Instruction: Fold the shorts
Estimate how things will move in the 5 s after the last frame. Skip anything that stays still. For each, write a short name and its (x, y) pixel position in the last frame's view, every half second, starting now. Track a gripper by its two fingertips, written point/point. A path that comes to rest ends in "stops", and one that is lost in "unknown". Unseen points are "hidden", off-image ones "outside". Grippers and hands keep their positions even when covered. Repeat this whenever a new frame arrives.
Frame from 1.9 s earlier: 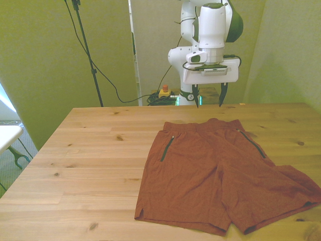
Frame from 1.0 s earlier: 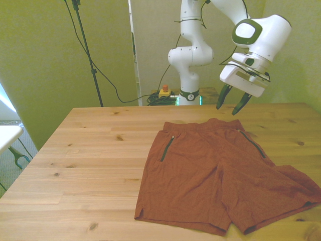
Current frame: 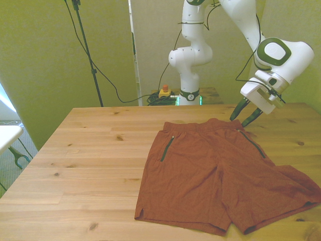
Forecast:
rust-orange shorts: (215, 180) (215, 180) (215, 180) (215, 180) (216, 177) (217, 175) (199, 164) (196, 167) stops
gripper: (233, 119)/(243, 125) (231, 120)/(240, 126) (232, 124)/(237, 127) (235, 126)/(235, 126) (236, 114)/(236, 114) (226, 99)/(226, 99) (184, 93)/(184, 93) (164, 110)/(165, 110) (141, 116)/(151, 118) (163, 104)/(183, 108) (208, 107)/(220, 115)

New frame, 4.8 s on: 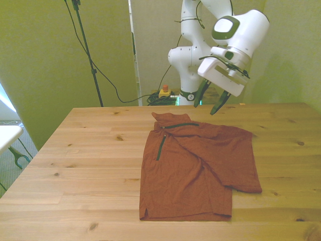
rust-orange shorts: (195, 167) (195, 167) (195, 167) (195, 167) (195, 167) (195, 167) (195, 168) (194, 167) (188, 169) (181, 173) (181, 175)
gripper: (195, 106)/(211, 113) (222, 116)/(231, 123) (228, 123)/(236, 129) (233, 130)/(242, 135) (229, 135)/(239, 139) (237, 143)/(242, 145) (243, 146)/(244, 147) (247, 144)/(247, 144) (208, 132)/(208, 132) (188, 141)/(188, 141) (168, 157)/(168, 157)

